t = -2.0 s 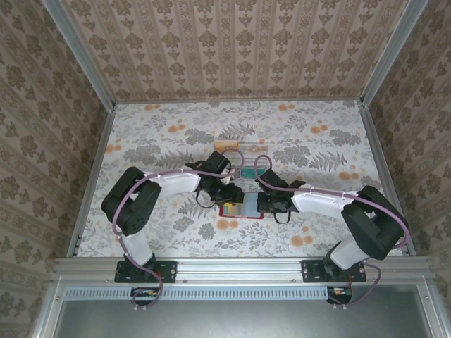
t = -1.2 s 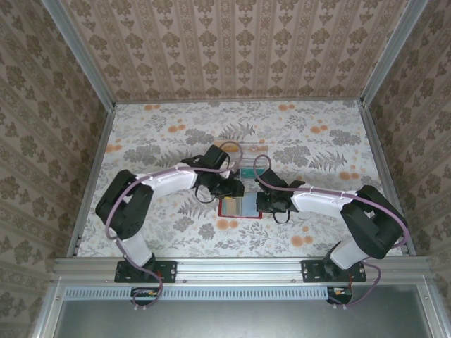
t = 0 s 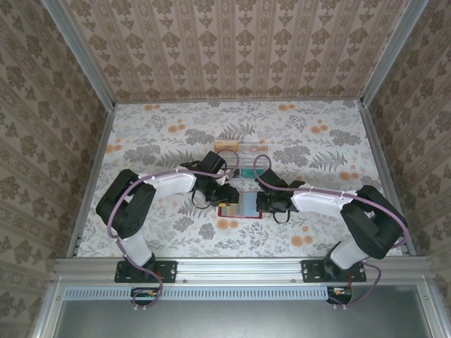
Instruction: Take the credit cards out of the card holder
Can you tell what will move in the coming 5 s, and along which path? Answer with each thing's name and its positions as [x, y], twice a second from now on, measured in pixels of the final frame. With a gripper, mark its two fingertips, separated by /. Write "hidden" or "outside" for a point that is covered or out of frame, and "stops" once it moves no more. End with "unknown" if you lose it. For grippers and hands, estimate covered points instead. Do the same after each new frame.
robot's left gripper: [229, 205]/[237, 203] [234, 204]/[241, 203] [238, 202]/[245, 201] [235, 196]/[243, 195] [212, 197]/[218, 195] [211, 199]/[216, 197] [210, 199]/[216, 197] [210, 200]/[215, 198] [209, 200]/[215, 198] [207, 199]/[212, 197] [206, 199]/[211, 197]
robot's right gripper: [261, 205]/[263, 206] [261, 205]/[263, 206] [261, 205]/[263, 206] [259, 205]/[264, 206] [238, 191]/[246, 191] [228, 200]/[236, 200] [225, 203]/[234, 202] [225, 205]/[236, 205] [227, 206]/[234, 206] [223, 205]/[234, 204] [223, 208]/[236, 206]

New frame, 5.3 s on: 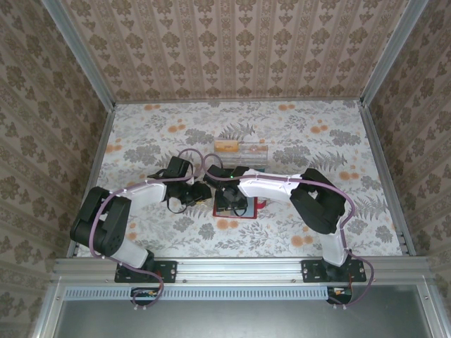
orange credit card: [228, 203] [228, 203] [229, 203] [231, 203] [233, 203] [234, 204] stops
robot's left gripper: [205, 199]/[211, 197] [205, 199]/[211, 197] [205, 200]/[210, 197] [205, 201]/[210, 198] [205, 201]/[210, 198] [211, 196]/[216, 194] [225, 202]/[225, 202] [225, 207]/[225, 207] stops
robot's right gripper: [222, 208]/[236, 207] [225, 208]/[233, 207] [231, 207]/[237, 207] [243, 204]/[250, 204] [254, 205]/[262, 205] [253, 199]/[261, 199] [240, 201]/[243, 202] [240, 204]/[244, 206] [240, 205]/[243, 206] [245, 205]/[245, 205] [243, 204]/[247, 206]

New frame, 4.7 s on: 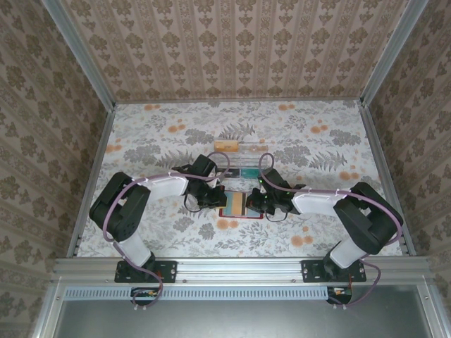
orange credit card: [239, 204] [237, 203] [239, 203] [247, 204] [255, 202] [261, 194] [261, 184] hidden hidden hidden hidden
robot's left gripper: [225, 206]/[225, 206] [225, 206]/[225, 206] [225, 206]/[225, 206] [225, 206]/[225, 206] [225, 206]/[225, 206] [224, 206]/[224, 206] [198, 184]/[213, 179] [175, 178]/[194, 170] [167, 180]/[186, 171] stops
robot's right gripper: [247, 205]/[247, 205] [241, 203]/[245, 205] [242, 203]/[243, 204] [254, 204]/[254, 205] [261, 202]/[261, 202] [267, 199]/[268, 199] [255, 177]/[256, 176] [239, 165]/[239, 164] [233, 151]/[233, 150] [227, 146]/[227, 145] [229, 147]/[229, 147]

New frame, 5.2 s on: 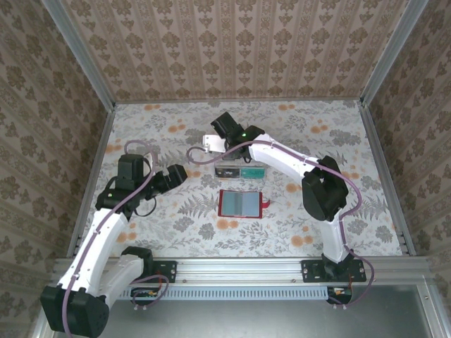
robot's left gripper: [165, 183]/[184, 173] [165, 185]/[184, 175] [177, 187]/[191, 179] [209, 192]/[218, 190] [222, 199]/[228, 198] [225, 202]/[231, 201] [224, 204]/[231, 203] [228, 203]/[237, 202] [235, 201]/[245, 199] [243, 200]/[252, 198] [250, 196]/[258, 195]
robot's right gripper: [229, 147]/[229, 142] [229, 141]/[230, 135] [236, 133]/[240, 128] [258, 188]/[260, 188] [258, 204]/[260, 204] [258, 208]/[262, 208] [257, 208]/[261, 208] [255, 207]/[260, 207] [255, 206]/[259, 206] [255, 206]/[259, 206] [260, 203]/[264, 204]

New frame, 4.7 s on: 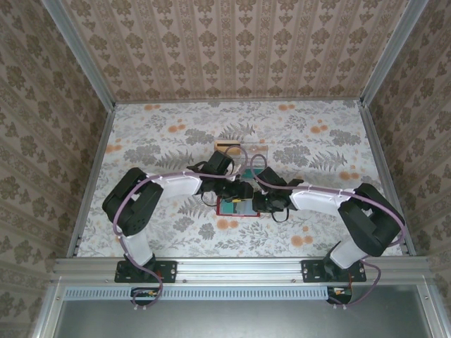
teal credit card: [230, 202] [230, 202] [230, 202] [230, 202] [232, 202] [239, 201] stops
robot's left gripper: [245, 199]/[253, 198] [250, 195]/[258, 194] [230, 190]/[239, 189] [224, 200]/[233, 199] [224, 203]/[233, 201] [233, 202]/[242, 201] [233, 201]/[246, 200] [225, 199]/[234, 198] [224, 203]/[229, 202] stops
robot's right gripper: [256, 206]/[260, 206] [260, 201]/[264, 202] [260, 205]/[265, 206] [260, 206]/[264, 206] [260, 206]/[264, 206] [260, 206]/[264, 206] [259, 206]/[265, 206] [256, 193]/[263, 194] [243, 196]/[247, 197] [241, 199]/[245, 200] [239, 199]/[241, 200]

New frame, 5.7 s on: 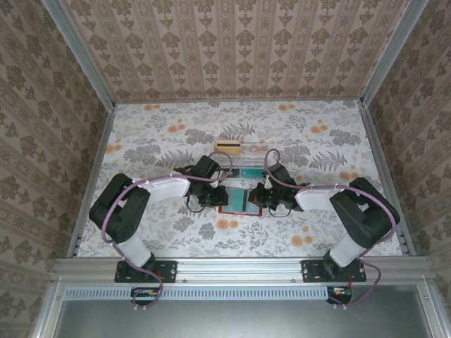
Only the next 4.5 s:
teal credit card: [240, 200] [239, 200] [245, 199] [259, 197] [254, 181] [251, 174] hidden hidden hidden hidden
robot's left gripper: [224, 204]/[226, 204] [224, 205]/[225, 204] [224, 204]/[225, 204] [222, 204]/[225, 204] [203, 186]/[218, 182] [187, 178]/[207, 171] [180, 177]/[199, 170] stops
robot's right gripper: [248, 199]/[249, 200] [243, 198]/[246, 200] [251, 198]/[251, 199] [267, 198]/[267, 198] [262, 172]/[262, 172] [253, 169]/[253, 169] [250, 167]/[250, 166] [251, 172]/[251, 171] [253, 172]/[253, 171] [252, 176]/[252, 171]

